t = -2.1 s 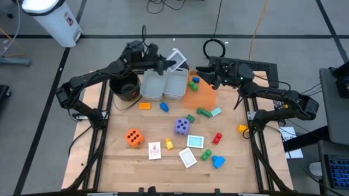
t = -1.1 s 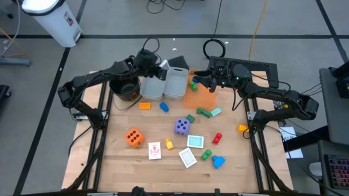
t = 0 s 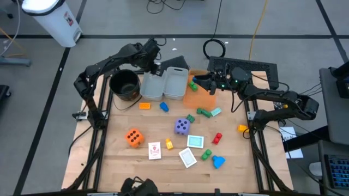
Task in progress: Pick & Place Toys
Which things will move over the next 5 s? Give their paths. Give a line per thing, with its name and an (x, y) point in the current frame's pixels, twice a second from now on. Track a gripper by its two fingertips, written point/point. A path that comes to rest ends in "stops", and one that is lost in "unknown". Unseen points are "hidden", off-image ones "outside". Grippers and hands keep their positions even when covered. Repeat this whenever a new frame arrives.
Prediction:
white card box with gray panel: (154, 70) (150, 73) (146, 74) (146, 76) (151, 82) (151, 87) (151, 89) (152, 90) (153, 89) (154, 88) (154, 85)
robot's left gripper: (153, 71)/(156, 72) (152, 73)/(154, 74) (145, 74)/(147, 75) (148, 77)/(151, 78) (152, 84)/(154, 85) (152, 90)/(154, 91) (152, 92)/(155, 93) (152, 93)/(155, 94) (155, 92)/(157, 93) (155, 92)/(158, 92) (153, 86)/(156, 87)

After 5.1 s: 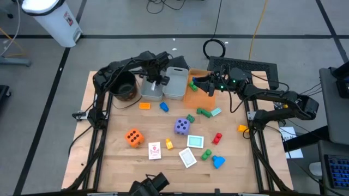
robot's left gripper: (154, 86)/(157, 87) (155, 85)/(158, 85) (153, 83)/(162, 85) (153, 78)/(161, 80) (166, 64)/(171, 67) (192, 84)/(194, 90) (191, 101)/(192, 106) stops
robot's right gripper: (194, 82)/(194, 79) (194, 82)/(194, 79) (194, 82)/(194, 79) (194, 82)/(194, 79) (194, 82)/(194, 79) (192, 88)/(192, 84) (193, 97)/(193, 93) (212, 109)/(213, 104) (237, 122)/(240, 115) (242, 127)/(244, 119) (242, 128)/(242, 120)

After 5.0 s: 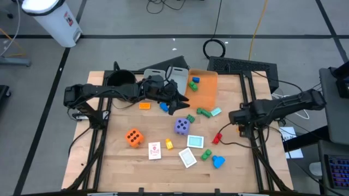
large yellow toy block: (243, 128) (243, 128) (244, 128) (244, 128) (244, 128) hidden (207, 111) (200, 97) (192, 87) (191, 85) (191, 83)
robot's left gripper: (189, 100)/(190, 106) (189, 101)/(190, 106) (189, 103)/(190, 108) (189, 104)/(190, 109) (189, 105)/(190, 110) (189, 105)/(190, 110) (190, 103)/(190, 108) (191, 102)/(192, 106) (192, 91)/(193, 95) (193, 86)/(193, 91) (192, 85)/(192, 90)
robot's right gripper: (242, 128)/(242, 120) (243, 131)/(242, 123) (243, 132)/(243, 124) (244, 131)/(245, 124) (243, 131)/(244, 127) (234, 130)/(235, 126) (209, 115)/(211, 112) (198, 97)/(199, 95) (192, 88)/(192, 86) (191, 87)/(191, 85) (192, 84)/(192, 82)

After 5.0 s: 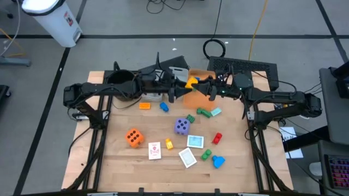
large yellow toy block: (191, 83) (191, 83) (191, 83) (191, 83) (191, 82) (191, 83) (189, 86) (189, 88) (188, 90) stops
robot's left gripper: (192, 85)/(192, 90) (192, 86)/(192, 89) (192, 87)/(192, 89) (192, 87)/(192, 89) (192, 87)/(192, 89) (191, 86)/(192, 89) (189, 90)/(189, 91) (188, 93)/(187, 95) (187, 95)/(187, 96) stops
robot's right gripper: (192, 84)/(192, 82) (192, 84)/(192, 82) (191, 85)/(191, 83) (191, 87)/(191, 84) (191, 86)/(191, 84) (197, 84)/(195, 79) (203, 82)/(202, 75) (196, 97)/(194, 89) (195, 95)/(194, 86) (195, 96)/(194, 88) (190, 97)/(189, 90)

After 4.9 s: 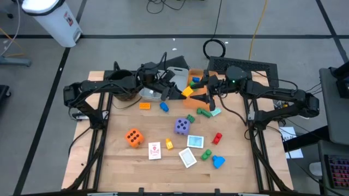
large yellow toy block: (188, 91) (189, 92) (189, 93) (191, 88) (196, 80) (198, 78) (200, 79) hidden hidden hidden hidden
robot's left gripper: (187, 97)/(186, 98) (187, 96)/(186, 98) (187, 96)/(186, 98) (187, 94)/(185, 96) (184, 82)/(183, 84) (173, 64)/(172, 65) (169, 60)/(168, 63) stops
robot's right gripper: (190, 97)/(189, 89) (190, 99)/(189, 93) (190, 96)/(189, 96) (192, 91)/(192, 91) (198, 80)/(199, 79) (197, 80)/(198, 79) (197, 83)/(197, 83) (200, 79)/(200, 79) (203, 83)/(203, 82) stops

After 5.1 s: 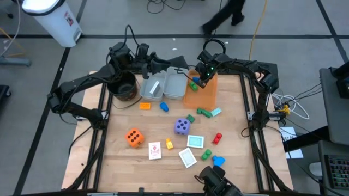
robot's left gripper: (170, 63)/(169, 65) (170, 63)/(169, 65) (170, 63)/(169, 65) (168, 65)/(167, 67) (173, 79)/(172, 81) (173, 112)/(171, 114) (168, 127)/(168, 130) (160, 133)/(162, 137) (149, 140)/(153, 142) (148, 149)/(152, 150) (153, 155)/(157, 156)
robot's right gripper: (201, 82)/(202, 82) (201, 82)/(202, 81) (200, 81)/(202, 78) (198, 71)/(200, 68) (197, 70)/(198, 68) (191, 97)/(192, 95) (192, 123)/(193, 119) (191, 128)/(191, 124) stops

